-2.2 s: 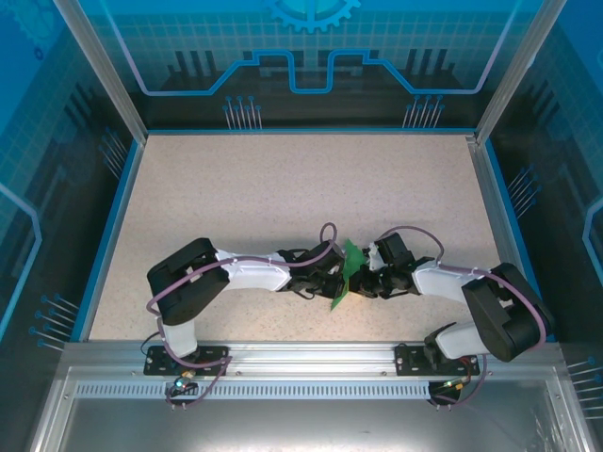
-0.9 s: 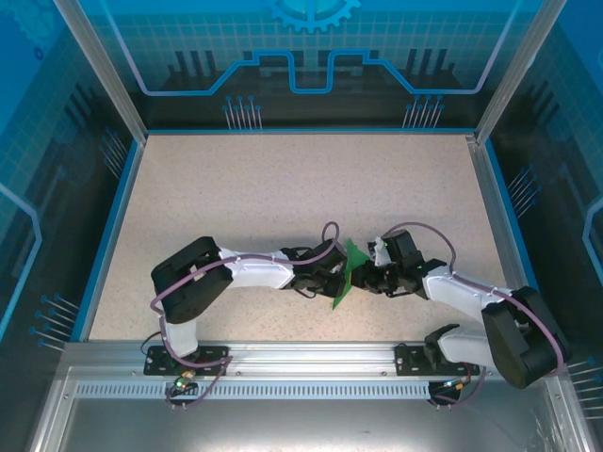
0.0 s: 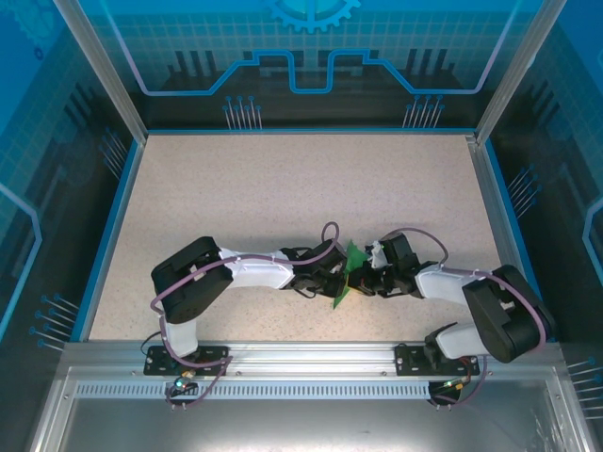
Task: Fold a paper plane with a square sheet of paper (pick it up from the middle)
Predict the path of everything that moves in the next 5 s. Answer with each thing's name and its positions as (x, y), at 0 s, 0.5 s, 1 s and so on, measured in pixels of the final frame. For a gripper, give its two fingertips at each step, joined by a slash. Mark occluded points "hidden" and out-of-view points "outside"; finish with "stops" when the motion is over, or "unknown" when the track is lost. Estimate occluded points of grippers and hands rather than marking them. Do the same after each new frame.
robot's left gripper: (336, 288)/(339, 290) (336, 288)/(340, 289) (342, 291)/(345, 292) (336, 299)/(338, 300) (339, 294)/(341, 295) (339, 301)/(340, 301) (336, 301)/(337, 301) (333, 301)/(334, 302) (329, 304)/(330, 305) (326, 303)/(327, 304) (338, 296)/(340, 297)

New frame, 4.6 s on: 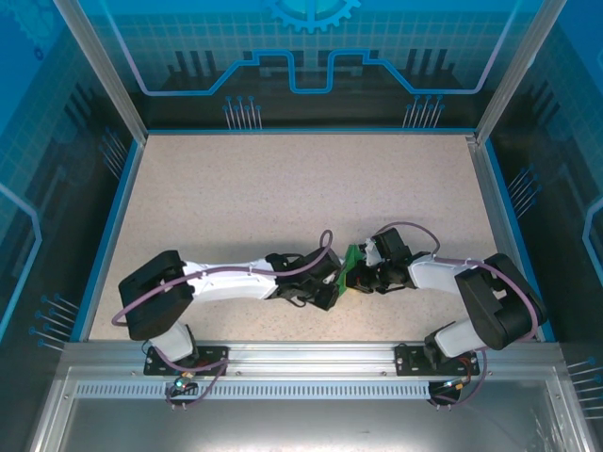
robot's left gripper: (331, 298)/(333, 299) (336, 298)/(337, 298) (336, 297)/(337, 297) (337, 296)/(337, 296) (338, 296)/(338, 296) (338, 296)/(338, 296) (338, 296)/(338, 296) (336, 289)/(336, 289) stops
robot's right gripper: (346, 285)/(346, 285) (346, 284)/(347, 285) (349, 281)/(351, 282) (347, 272)/(349, 273) (337, 273)/(339, 274) (343, 274)/(345, 275) (343, 272)/(344, 273) (344, 272)/(345, 272) (346, 271)/(347, 272) (357, 267)/(358, 267) (359, 257)/(360, 258)

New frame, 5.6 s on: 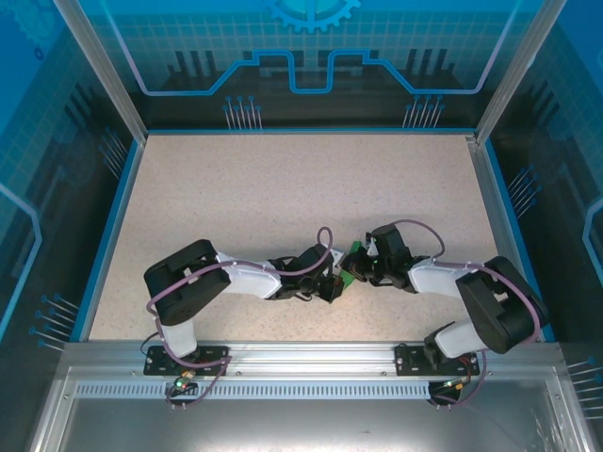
robot's right gripper: (343, 266)/(344, 267) (343, 263)/(344, 264) (346, 258)/(347, 258) (359, 240)/(360, 240) (355, 234)/(356, 235) (341, 266)/(342, 267) (345, 259)/(346, 260) (345, 251)/(346, 251) (347, 240)/(348, 241) (352, 256)/(353, 257) (338, 270)/(339, 270)

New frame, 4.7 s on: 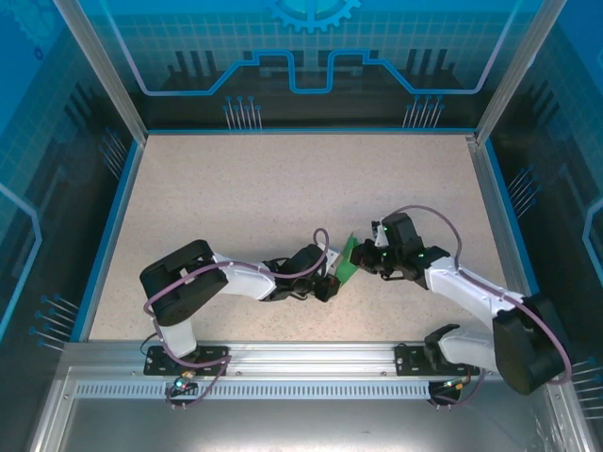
green paper plane: (346, 264) (346, 264) (346, 264) (346, 263) (346, 262) (345, 263) (343, 265) (342, 266) (341, 267) (343, 256) (341, 250)
robot's left gripper: (337, 287)/(337, 287) (336, 288)/(336, 288) (336, 288)/(336, 288) (335, 288)/(335, 288) (333, 285)/(333, 285) (330, 290)/(331, 290) (329, 278)/(340, 284) (327, 280)/(337, 285) (327, 280)/(327, 280) (330, 270)/(330, 270) (328, 263)/(328, 263)
robot's right gripper: (350, 259)/(351, 259) (336, 268)/(337, 269) (338, 257)/(339, 258) (338, 256)/(339, 256) (349, 230)/(350, 230) (356, 216)/(359, 218) (362, 252)/(372, 257) (363, 263)/(375, 269) (359, 269)/(370, 276) (342, 266)/(354, 276) (337, 260)/(349, 273)

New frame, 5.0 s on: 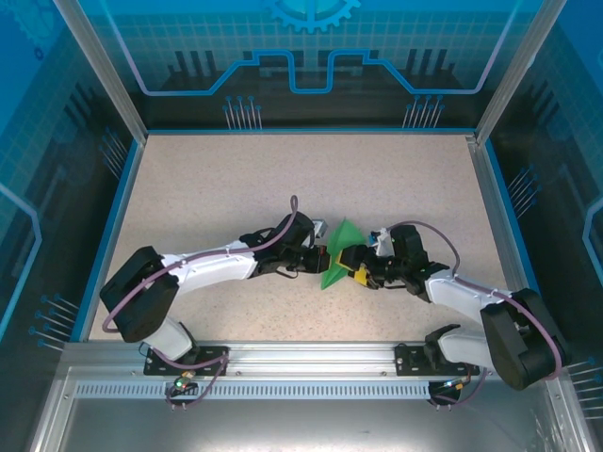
green paper plane: (341, 250) (341, 250) (341, 250) (340, 248) (336, 248) (329, 251) (321, 253) stops
robot's left gripper: (328, 263)/(328, 263) (328, 264)/(328, 264) (328, 264)/(328, 264) (329, 264)/(329, 264) (320, 261)/(329, 261) (292, 260)/(305, 259) (285, 265)/(297, 264) (283, 268)/(296, 267) (276, 264)/(295, 264) (249, 248)/(278, 246) (204, 225)/(237, 222)
robot's right gripper: (337, 260)/(349, 273) (334, 254)/(344, 267) (333, 261)/(339, 269) (335, 264)/(337, 266) (337, 260)/(337, 260) (329, 260)/(330, 260) (325, 266)/(329, 265) (322, 268)/(325, 266) (321, 267)/(328, 264) (317, 258)/(333, 250) (345, 233)/(375, 219)

